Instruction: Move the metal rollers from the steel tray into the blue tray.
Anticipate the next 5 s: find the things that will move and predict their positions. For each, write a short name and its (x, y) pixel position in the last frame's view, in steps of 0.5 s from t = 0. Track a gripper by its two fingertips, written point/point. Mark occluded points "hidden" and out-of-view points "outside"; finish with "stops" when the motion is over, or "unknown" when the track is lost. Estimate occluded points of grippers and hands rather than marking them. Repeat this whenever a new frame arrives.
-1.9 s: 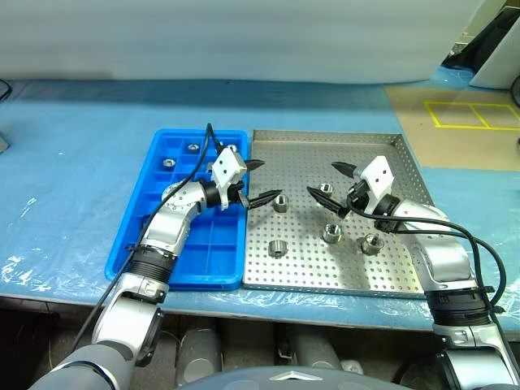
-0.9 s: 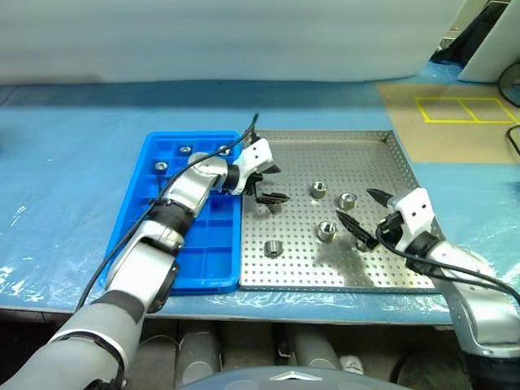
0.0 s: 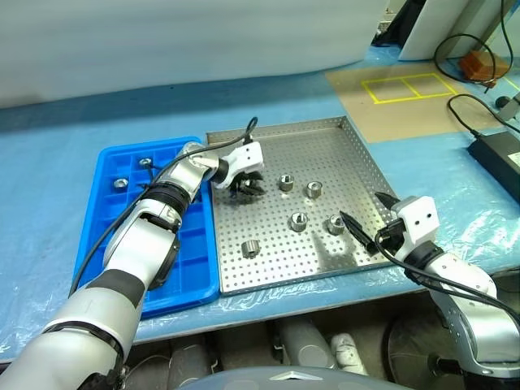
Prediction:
metal roller: (246, 184) (214, 148) hidden hidden hidden (150, 207) (148, 210) hidden (206, 185) (213, 183) (200, 186)
metal roller: (250, 248) (264, 247) (283, 247) (302, 248) (282, 246) (275, 245) (277, 239) (236, 176) (175, 221) (163, 212) (182, 233)
metal roller: (286, 182) (305, 187) hidden hidden (323, 188) (320, 188) (317, 188) (332, 191) hidden hidden hidden
metal roller: (298, 221) (315, 227) hidden hidden (330, 230) (328, 229) (326, 228) (339, 234) hidden hidden hidden
metal roller: (314, 189) (331, 196) (361, 206) (391, 215) (358, 203) (347, 199) (346, 198) (361, 204) (401, 224) (418, 234) (404, 223)
metal roller: (336, 224) (353, 234) hidden hidden (370, 240) (368, 238) (365, 237) (379, 246) hidden (431, 282) hidden
left gripper: (262, 178)/(265, 193) (221, 141)/(232, 141) (197, 155)/(217, 155) (173, 169)/(203, 170) (265, 166)/(279, 190) (284, 220)/(280, 251) (287, 234)/(282, 250) (241, 169)/(248, 175) (173, 212)/(187, 213) (159, 202)/(175, 202) (172, 217)/(206, 218)
right gripper: (375, 193)/(340, 212) (301, 141)/(276, 167) (273, 139)/(254, 167) (245, 137)/(232, 168) (332, 150)/(308, 177) (367, 160)/(338, 184) (369, 148)/(337, 170) (313, 126)/(290, 150) (253, 130)/(241, 157) (236, 135)/(225, 164) (253, 132)/(239, 159)

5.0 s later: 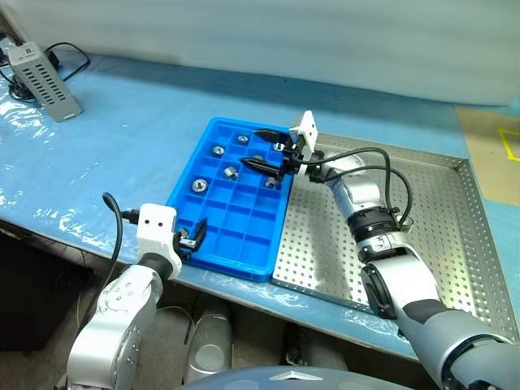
metal roller: (200, 186) hidden hidden (130, 220) (100, 243) (94, 249) (97, 247) hidden hidden (193, 188) hidden
metal roller: (182, 233) hidden hidden (124, 274) (102, 302) (97, 308) (101, 305) hidden hidden hidden hidden
metal roller: hidden (350, 195) (327, 187) (302, 182) (287, 184) (279, 174) (275, 171) (241, 145) (213, 161) (203, 193) (197, 210)
metal roller: hidden (354, 239) (334, 229) (312, 219) (287, 212) (283, 212) (285, 212) (311, 217) (345, 230) (363, 239) (355, 234)
metal roller: (404, 223) (379, 211) (355, 200) (329, 189) (307, 176) (301, 170) (302, 175) (331, 183) hidden hidden hidden
metal roller: hidden (396, 255) (374, 240) (351, 224) (324, 211) (319, 210) (322, 210) (348, 221) hidden hidden hidden
left gripper: (172, 217)/(206, 218) (252, 153)/(273, 172) (281, 162)/(301, 179) (303, 174)/(321, 186) (298, 176)/(306, 184) (281, 167)/(293, 173) (275, 167)/(283, 177) (237, 142)/(254, 149) (205, 160)/(227, 164) (198, 186)/(220, 192) (220, 173)/(240, 187)
right gripper: (253, 132)/(239, 159) (341, 128)/(315, 149) (381, 149)/(346, 165) (416, 169)/(374, 181) (431, 174)/(384, 184) (418, 169)/(375, 180) (414, 163)/(372, 175) (339, 142)/(311, 162) (285, 140)/(269, 165) (270, 153)/(259, 181) (314, 190)/(302, 219)

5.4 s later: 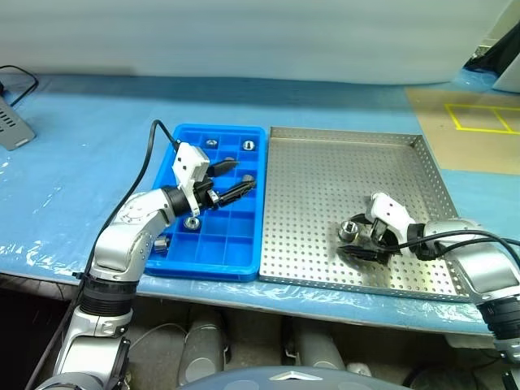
metal roller: hidden hidden hidden hidden (183, 190) (193, 188) (200, 186) hidden hidden hidden (193, 186)
metal roller: (161, 243) (161, 243) (168, 238) (165, 239) (166, 238) (177, 233) (183, 229) hidden hidden hidden (178, 231)
metal roller: (192, 223) (191, 223) (196, 219) (193, 220) (193, 219) (204, 215) (211, 213) (190, 221) (175, 226) (182, 223) (205, 214)
metal roller: (348, 231) (347, 232) (352, 236) (348, 234) (299, 188) (257, 177) (246, 191) hidden hidden (217, 198) (239, 194)
metal roller: (379, 200) (377, 201) hidden (385, 201) hidden (408, 214) hidden (363, 190) (361, 191) (320, 186) (255, 199)
metal roller: (391, 245) (389, 246) (395, 251) (392, 249) hidden hidden hidden (373, 236) (373, 236) (374, 236) hidden
left gripper: (238, 163)/(256, 183) (216, 151)/(235, 170) (217, 153)/(237, 171) (228, 156)/(247, 176) (201, 159)/(222, 177) (167, 166)/(192, 181) (187, 163)/(210, 180) (239, 160)/(256, 180) (253, 160)/(268, 180) (217, 163)/(235, 181) (154, 175)/(179, 190)
right gripper: (349, 219)/(337, 249) (303, 174)/(298, 186) (320, 185)/(311, 207) (338, 212)/(330, 234) (295, 179)/(288, 195) (252, 169)/(248, 186) (263, 169)/(257, 188) (334, 164)/(318, 177) (368, 174)/(350, 182) (318, 176)/(308, 188) (242, 195)/(243, 211)

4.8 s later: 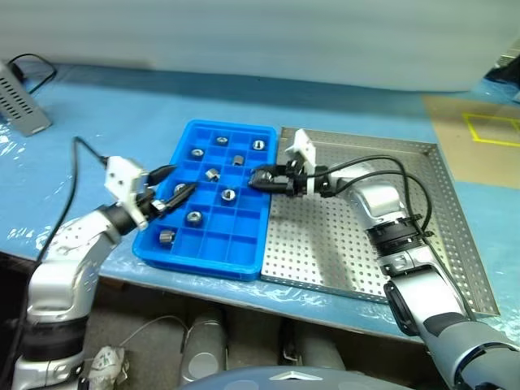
metal roller: (180, 190) (206, 183) (206, 183) hidden hidden (173, 194) (187, 190) (198, 187) hidden hidden hidden
metal roller: (167, 236) (188, 226) (188, 226) hidden hidden (158, 242) (172, 235) (180, 230) (170, 235) (167, 237) hidden
metal roller: (194, 218) (215, 210) (215, 210) hidden hidden (186, 222) (199, 217) (208, 214) (199, 217) (194, 219) (191, 221)
metal roller: (228, 195) (250, 193) (249, 193) hidden hidden (219, 198) (232, 196) (241, 194) (232, 196) (228, 197) hidden
metal roller: (262, 176) (244, 226) (225, 246) (200, 257) (200, 256) (211, 252) (221, 246) (227, 242) (218, 244) (213, 245) (210, 246)
metal roller: hidden hidden hidden (371, 234) (333, 200) (273, 174) (265, 200) (257, 220) (248, 221) (243, 222) (240, 222)
left gripper: (176, 167)/(197, 184) (143, 180)/(170, 193) (203, 166)/(224, 183) (265, 165)/(279, 185) (244, 163)/(259, 183) (196, 167)/(215, 184) (189, 167)/(210, 184) (189, 167)/(210, 183) (214, 159)/(234, 177) (227, 156)/(247, 174) (233, 157)/(253, 177)
right gripper: (252, 170)/(248, 184) (234, 216)/(239, 236) (266, 206)/(263, 231) (360, 219)/(345, 237) (326, 189)/(314, 204) (269, 167)/(260, 183) (262, 185)/(258, 208) (261, 191)/(259, 219) (283, 153)/(271, 174) (303, 138)/(283, 155) (318, 143)/(295, 161)

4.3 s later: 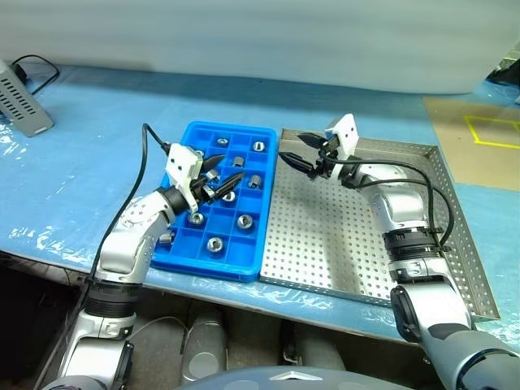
left gripper: (225, 155)/(245, 173) (230, 157)/(250, 176) (236, 158)/(256, 179) (239, 159)/(260, 181) (239, 159)/(260, 181) (239, 159)/(260, 181) (238, 160)/(259, 182) stops
right gripper: (297, 136)/(278, 153) (312, 141)/(290, 158) (326, 146)/(302, 164) (337, 147)/(310, 166) (337, 147)/(311, 166) (334, 148)/(308, 168) (332, 150)/(307, 170) (330, 152)/(305, 173) (330, 153)/(305, 175) stops

